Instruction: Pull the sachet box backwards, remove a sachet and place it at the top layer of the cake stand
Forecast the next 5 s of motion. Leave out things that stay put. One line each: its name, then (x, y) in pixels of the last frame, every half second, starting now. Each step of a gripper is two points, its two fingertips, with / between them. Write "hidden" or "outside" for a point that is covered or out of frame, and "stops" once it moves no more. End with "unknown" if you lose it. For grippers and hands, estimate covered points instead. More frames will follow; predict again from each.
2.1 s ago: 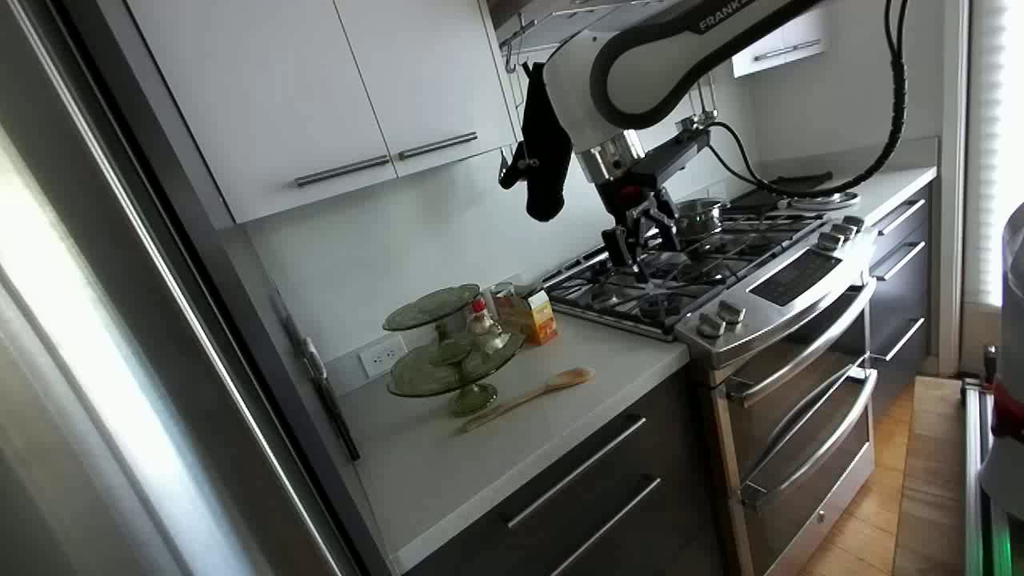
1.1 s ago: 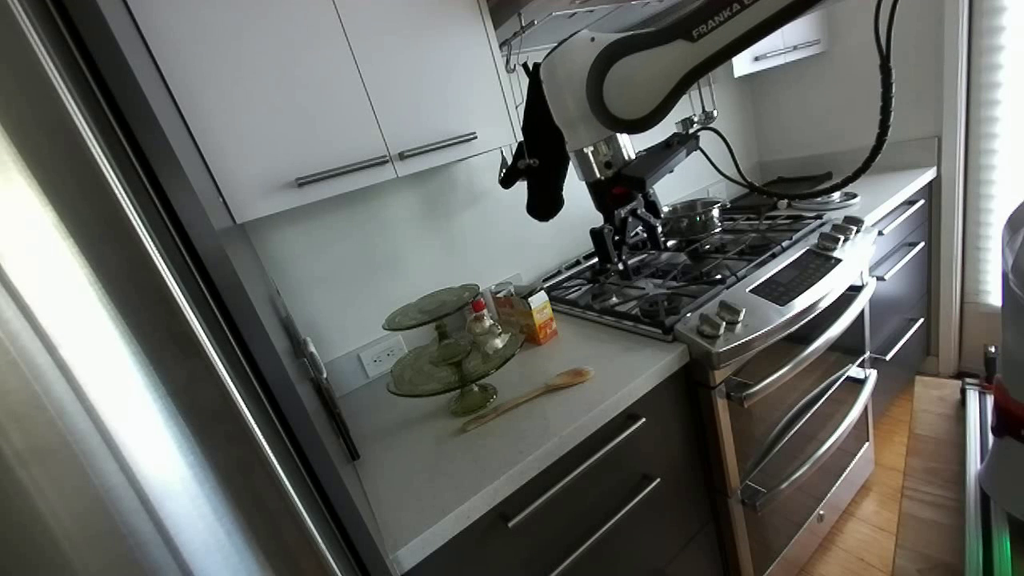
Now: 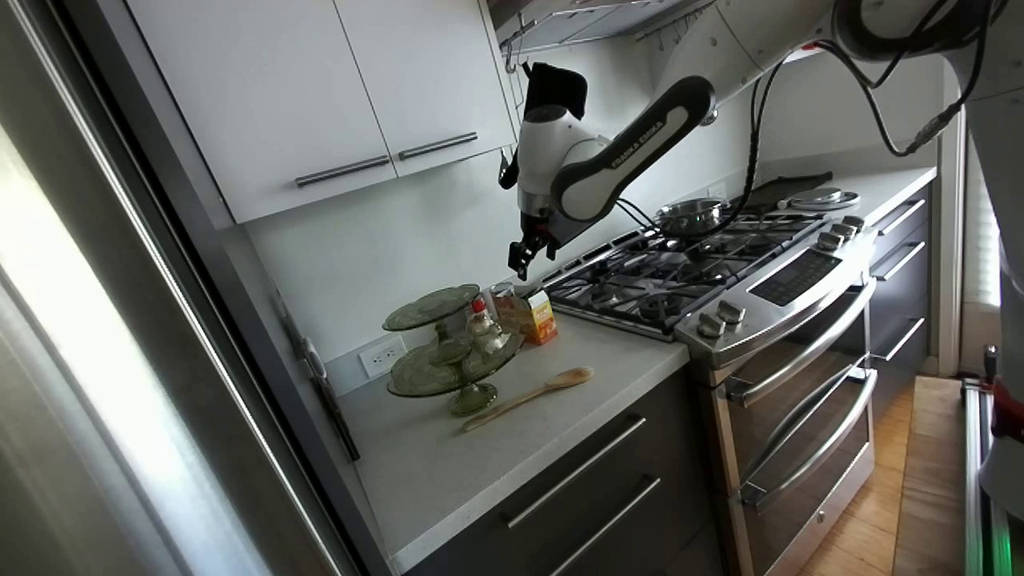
orange and yellow sachet box: (530, 318) (530, 318) (530, 318) (530, 318) (530, 318) (530, 318) (536, 320) (551, 325) (567, 329) (579, 336) (595, 331)
gripper: (548, 258)/(523, 277) (540, 257)/(515, 277) (533, 265)/(509, 284) (524, 282)/(502, 302) (517, 287)/(500, 305) (510, 297)/(504, 304) (507, 302)/(507, 302) (519, 302)/(519, 302) (537, 306)/(536, 306) (550, 315)/(550, 315) (567, 311)/(567, 312)

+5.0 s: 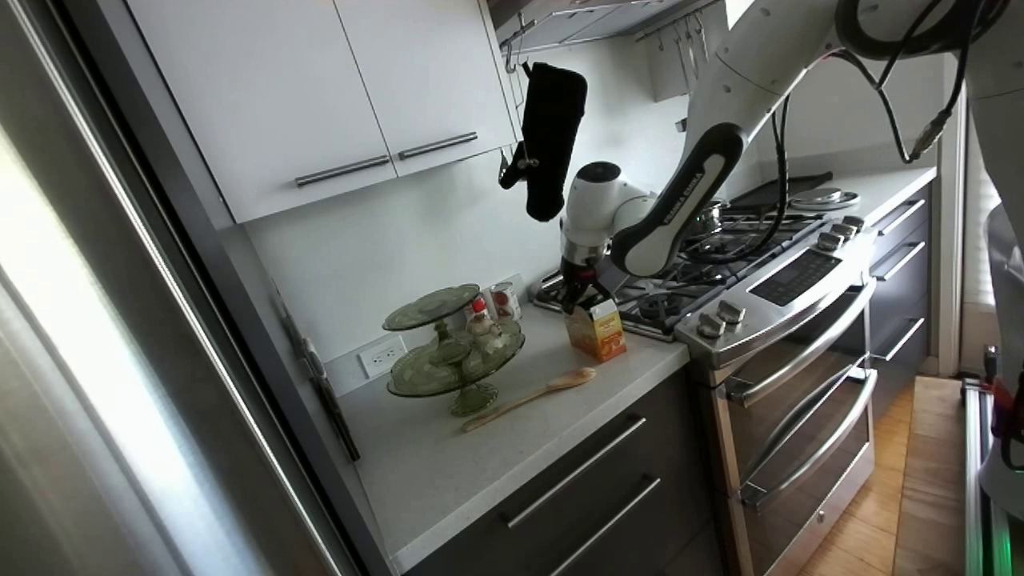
gripper: (567, 311)/(567, 312) (583, 310)/(575, 317) (587, 281)/(562, 293) (609, 281)/(572, 289) (628, 283)/(586, 291) (633, 283)/(592, 291) (645, 288)/(604, 295) (642, 294)/(603, 299) (632, 301)/(604, 303) (617, 299)/(607, 300) (606, 291)/(605, 291)

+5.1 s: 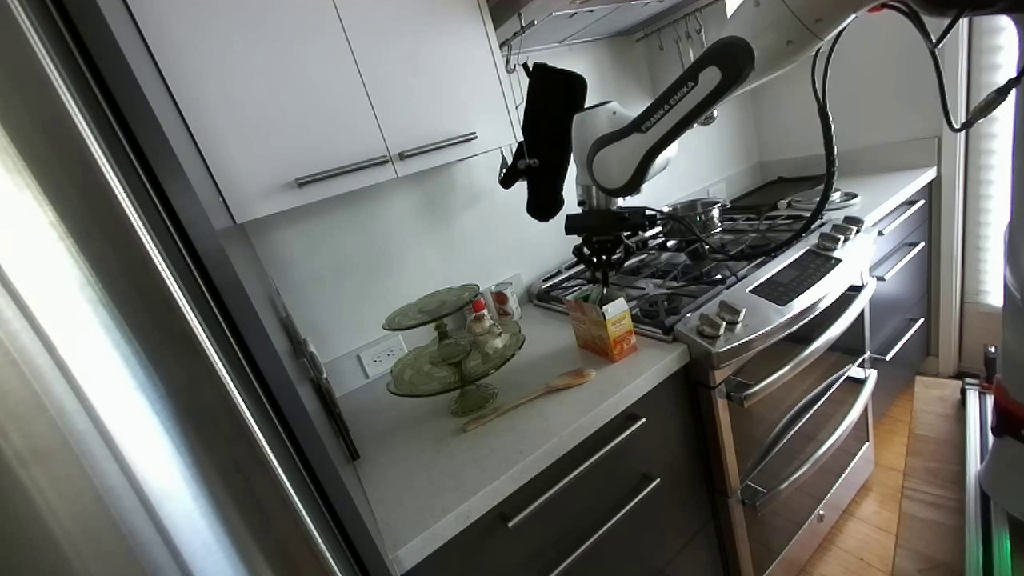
green sachet: (603, 294) (590, 271) (578, 248) (519, 239) (507, 243) (453, 251) (445, 267) (439, 284) (434, 301) stops
gripper: (606, 286)/(606, 286) (598, 256)/(598, 256) (581, 237)/(581, 237) (525, 232)/(524, 232) (514, 237)/(514, 237) (463, 244)/(463, 244) (444, 270)/(444, 270) (447, 284)/(446, 284) (450, 288)/(436, 284) (463, 257)/(428, 251) (518, 227)/(479, 231)

